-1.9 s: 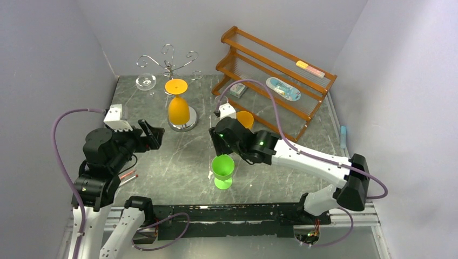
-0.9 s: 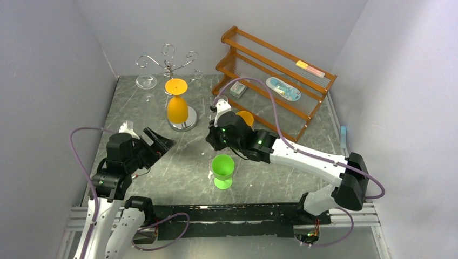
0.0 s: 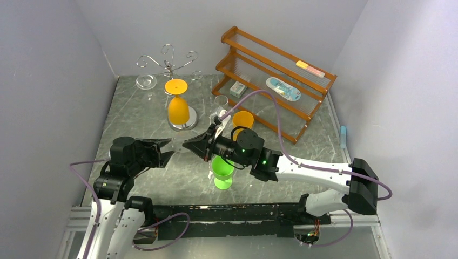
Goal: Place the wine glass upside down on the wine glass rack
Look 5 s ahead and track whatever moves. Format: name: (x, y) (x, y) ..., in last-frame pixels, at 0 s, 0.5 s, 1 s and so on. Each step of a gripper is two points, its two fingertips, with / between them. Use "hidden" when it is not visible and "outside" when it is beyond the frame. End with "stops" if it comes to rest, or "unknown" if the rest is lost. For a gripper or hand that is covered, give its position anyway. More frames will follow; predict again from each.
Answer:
clear wine glass: (188, 145) (184, 146) (179, 146) (170, 144) (164, 142) (171, 137) (184, 131) (213, 98) (216, 82) (214, 76) (206, 72)
robot's left gripper: (172, 151)/(171, 139) (171, 142)/(171, 140) (162, 137)/(162, 137) (163, 132)/(164, 132) (168, 132)/(169, 132) (162, 129)/(175, 140) (158, 134)/(172, 142) (157, 130)/(170, 132) (156, 132)/(169, 132) stops
robot's right gripper: (184, 143)/(184, 142) (180, 147)/(180, 147) (181, 159)/(190, 146) (163, 140)/(174, 133) (162, 127)/(168, 128) (171, 127)/(171, 127) (189, 124)/(189, 124) (216, 89)/(216, 89) (215, 74)/(215, 74) (214, 68)/(214, 68) (208, 59)/(208, 59)

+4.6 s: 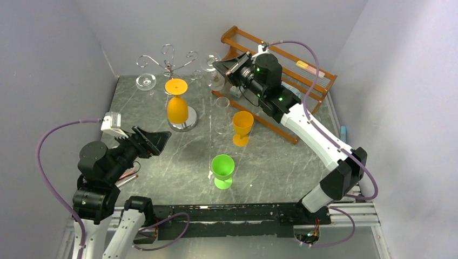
clear wine glass: (214, 74) (203, 72) (196, 78) (195, 83) (203, 83) (202, 90) (200, 83) stops
orange plastic goblet: (243, 127) (243, 127) (243, 127) (243, 127) (243, 127) (243, 127) (243, 127) (243, 127) (243, 126) (242, 120) (233, 96)
robot's left gripper: (155, 133)/(169, 132) (155, 134)/(169, 132) (155, 133)/(169, 131) (155, 134)/(169, 131) (155, 134)/(169, 131) (154, 135)/(169, 132) (151, 136)/(168, 134) (152, 137)/(169, 135) (154, 139)/(171, 137) (157, 139)/(172, 136) (162, 122)/(174, 119)
robot's right gripper: (214, 64)/(214, 64) (203, 59)/(203, 59) (195, 66)/(195, 66) (196, 72)/(196, 72) (202, 70)/(203, 70) (204, 69)/(208, 73) (228, 75)/(235, 80) (230, 118)/(241, 118) (233, 125)/(237, 124) (238, 118)/(238, 118) (235, 94)/(235, 94)

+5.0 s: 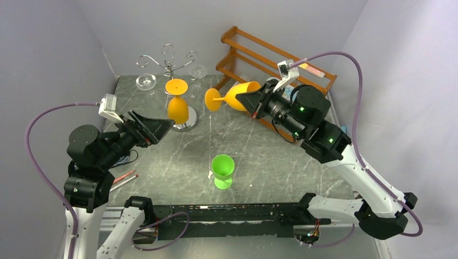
orange plastic goblet: (235, 97) (219, 93) (206, 90) (204, 89) (200, 97) (204, 136) (204, 145) (201, 143) (200, 143) (192, 137) (197, 134)
robot's left gripper: (162, 123)/(173, 120) (163, 95)/(173, 95) (164, 80)/(170, 82) (170, 87)/(174, 90) (171, 87)/(172, 87) (178, 114)/(179, 114) (184, 126)/(184, 126) (183, 127)/(183, 127) (185, 129)/(185, 129) (181, 129)/(186, 137) (169, 131)/(178, 138)
robot's right gripper: (237, 95)/(237, 95) (223, 90)/(223, 90) (218, 88)/(218, 88) (216, 86)/(216, 86) (214, 93)/(219, 92) (220, 86)/(228, 88) (189, 123)/(197, 127) (188, 124)/(193, 129) (189, 123)/(192, 126) (193, 129)/(193, 129) (206, 133)/(206, 133)

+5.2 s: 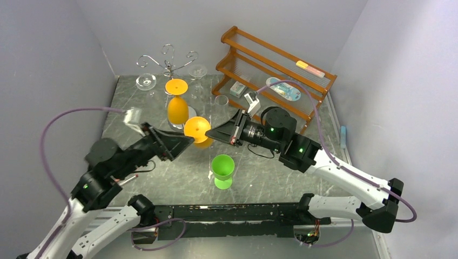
orange plastic goblet: (200, 133) (198, 130) (175, 108) (137, 66) (123, 55) (103, 64) (128, 74) (131, 70) (137, 70) (146, 71) (148, 67)
robot's left gripper: (185, 134)/(193, 138) (200, 139)/(200, 139) (190, 126)/(190, 126) (152, 62)/(152, 62) (151, 47)/(151, 47) (111, 44)/(111, 44) (134, 68)/(134, 68) (136, 67)/(136, 67) (139, 65)/(139, 65) (146, 66)/(146, 66) (149, 60)/(149, 60)
robot's right gripper: (207, 133)/(207, 133) (208, 136)/(208, 136) (216, 126)/(223, 127) (217, 123)/(225, 124) (210, 125)/(220, 125) stops

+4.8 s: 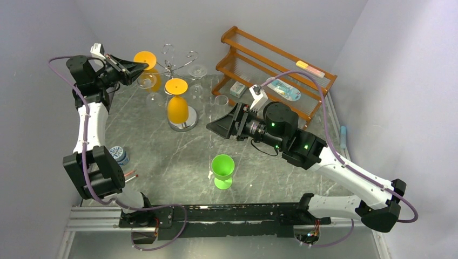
orange plastic goblet: (148, 71) (149, 63) (142, 64) (141, 71) (143, 75) (147, 75) stops
clear champagne flute: (222, 114) (222, 114) (222, 114) (222, 114) (222, 114) (222, 114) (222, 114) (222, 114) (222, 114) (234, 109) (249, 100)
robot's left gripper: (148, 65)/(148, 65) (147, 55)/(147, 55) (141, 55)/(141, 55) (140, 65)/(140, 63) (134, 76)/(135, 70) (113, 103)/(123, 92) (111, 103)/(128, 95) (122, 96)/(141, 92) (137, 96)/(155, 96) (168, 91)/(177, 91) (226, 92)/(233, 88)
robot's right gripper: (208, 125)/(218, 126) (208, 125)/(218, 125) (209, 125)/(219, 126) (209, 125)/(219, 125) (213, 124)/(225, 126) (218, 126)/(236, 123) (215, 103)/(225, 102) (209, 100)/(216, 98) (216, 101)/(218, 100) (228, 104)/(228, 104) (255, 93)/(255, 93)

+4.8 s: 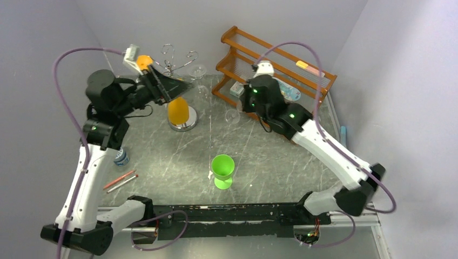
clear champagne flute: (240, 106) (257, 94) (263, 86) (262, 85) (257, 88) (237, 101) (227, 107) (229, 114) (231, 114) (234, 115) (235, 118)
robot's left gripper: (186, 87)/(192, 85) (235, 91)/(242, 84) (247, 90)/(252, 79) (255, 81)/(257, 73) (253, 74)/(254, 73) (235, 89)/(236, 90) (230, 103)/(231, 104) (230, 110)/(230, 112) (219, 113)/(231, 128) (223, 121)/(232, 124) (228, 113)/(233, 112)
robot's right gripper: (242, 97)/(242, 97) (265, 90)/(265, 90) (282, 88)/(282, 88) (284, 91)/(284, 91) (278, 96)/(286, 98) (268, 94)/(282, 96) (235, 98)/(244, 100) (230, 105)/(233, 107) (235, 105)/(235, 105) (238, 106)/(238, 106) (239, 111)/(239, 111)

